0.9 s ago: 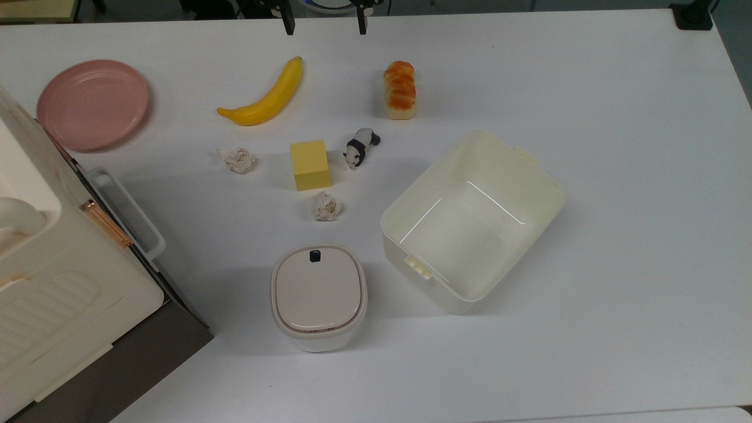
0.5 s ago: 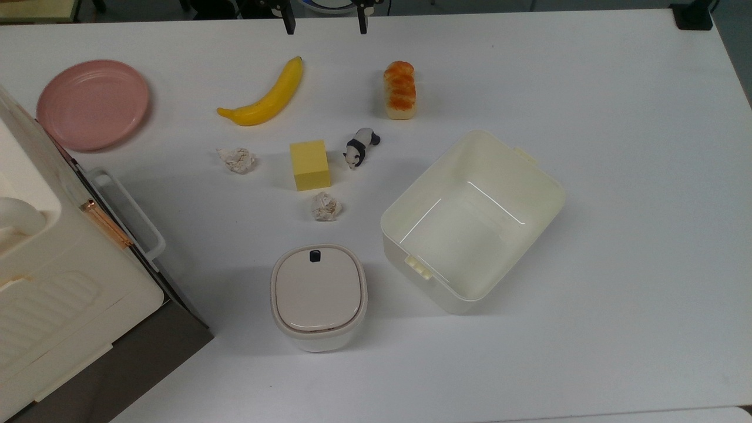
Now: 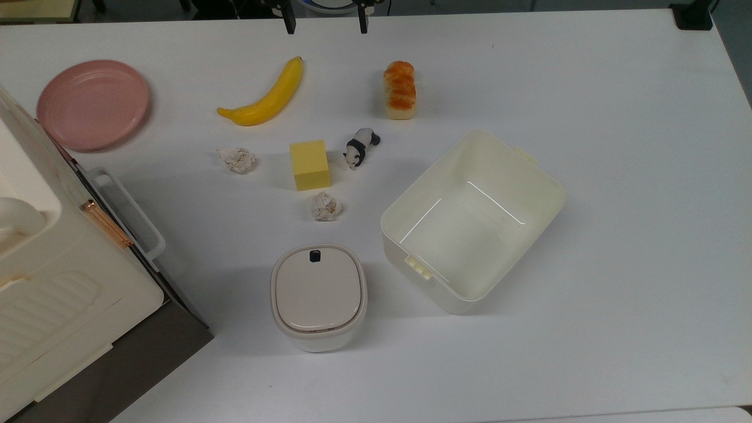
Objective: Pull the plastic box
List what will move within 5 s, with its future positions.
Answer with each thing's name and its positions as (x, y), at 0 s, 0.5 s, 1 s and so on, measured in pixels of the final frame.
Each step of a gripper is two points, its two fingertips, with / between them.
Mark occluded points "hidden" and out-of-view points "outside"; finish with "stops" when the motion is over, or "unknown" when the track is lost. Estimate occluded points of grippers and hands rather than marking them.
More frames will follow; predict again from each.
translucent cream plastic box: (471, 222) (471, 222) (471, 222) (471, 222) (471, 222) (471, 222) (455, 209) (425, 190) (417, 186) stops
gripper: (297, 31)/(362, 30) (337, 72)/(401, 59) (415, 148)/(456, 113) (457, 194)/(494, 158) (454, 201)/(486, 164) (438, 205)/(468, 169) (412, 189)/(441, 153) (381, 165)/(412, 129) (372, 163)/(406, 130) (363, 129)/(417, 115) (281, 27)/(346, 35)

